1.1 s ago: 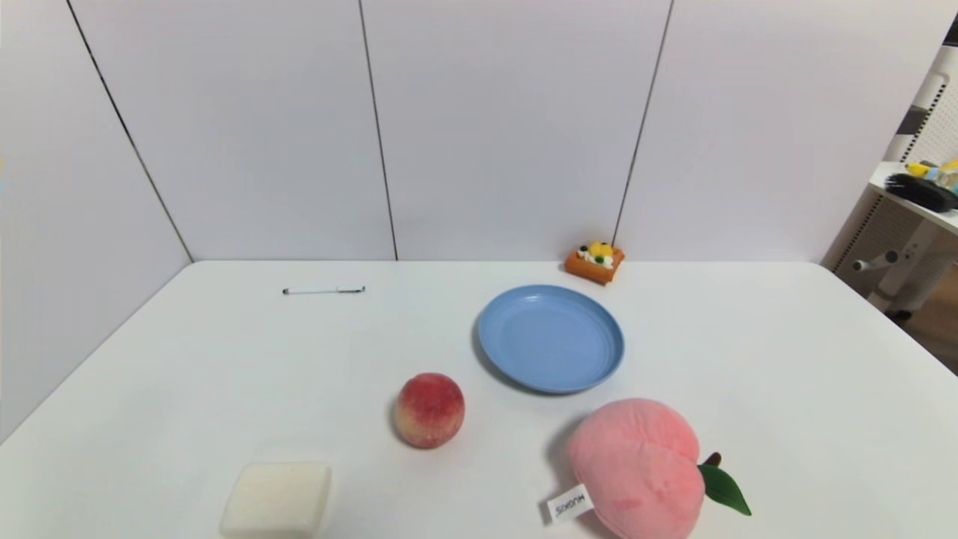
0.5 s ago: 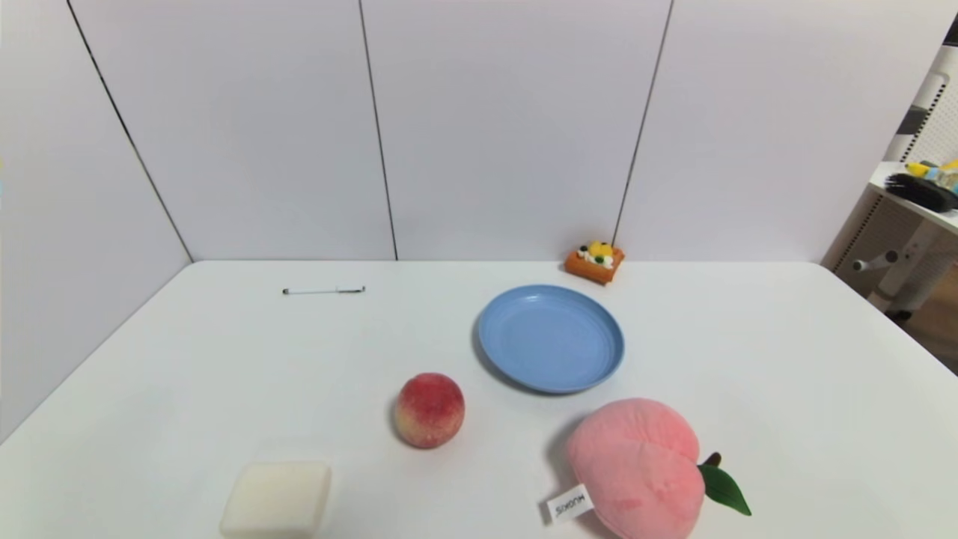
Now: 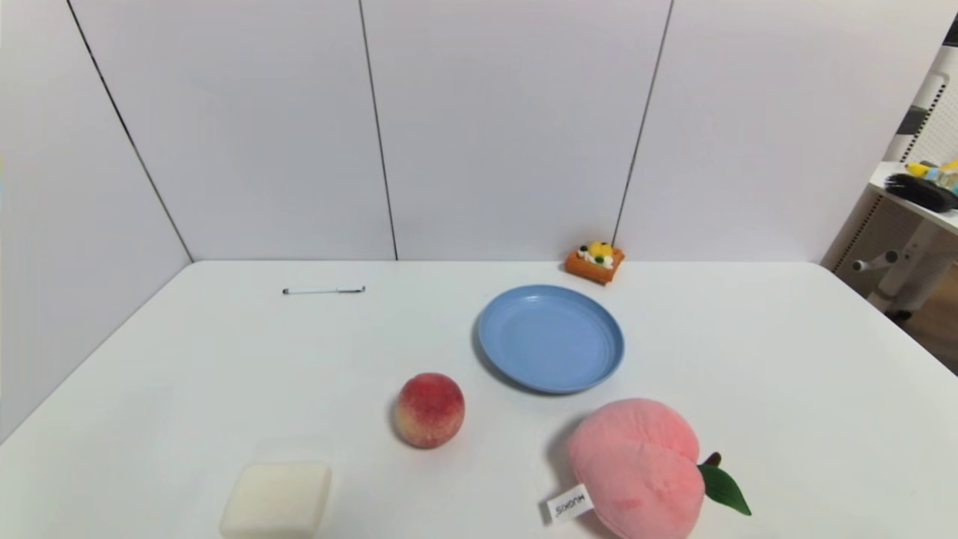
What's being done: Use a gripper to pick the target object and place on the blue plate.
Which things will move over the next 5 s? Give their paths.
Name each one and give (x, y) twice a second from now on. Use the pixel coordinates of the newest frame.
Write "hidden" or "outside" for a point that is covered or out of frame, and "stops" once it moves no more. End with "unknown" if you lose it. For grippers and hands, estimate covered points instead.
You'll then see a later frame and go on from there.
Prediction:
robot's right gripper: outside (944, 374) (718, 361) (586, 367) (512, 364) (466, 377) (446, 379) (440, 397) (430, 406) stops

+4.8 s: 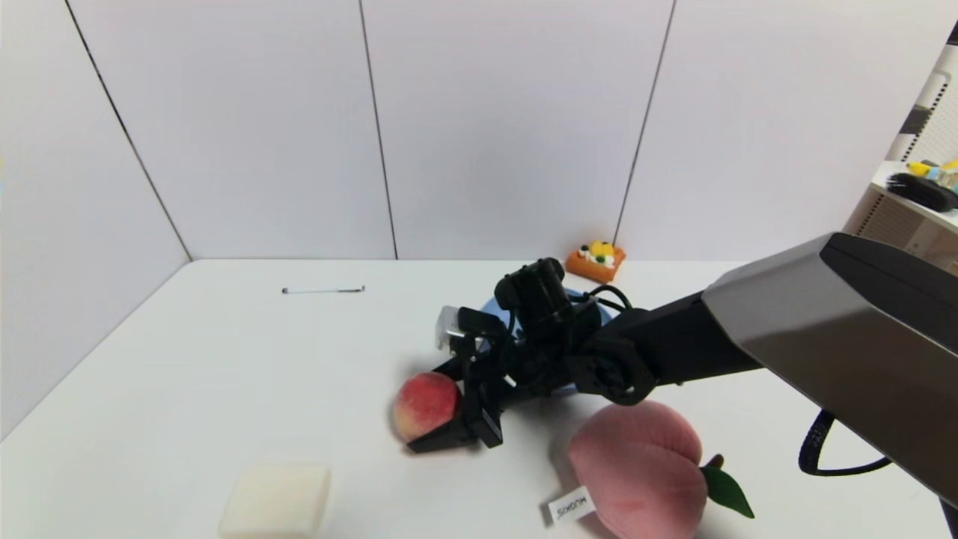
small red peach: (427, 407) (429, 399) (487, 344) (530, 309) (544, 306) (541, 315) stops
robot's right gripper: (426, 406) (427, 399) (482, 345) (536, 303) (541, 310) (541, 319) (584, 307) (776, 318) (957, 450) outside outside

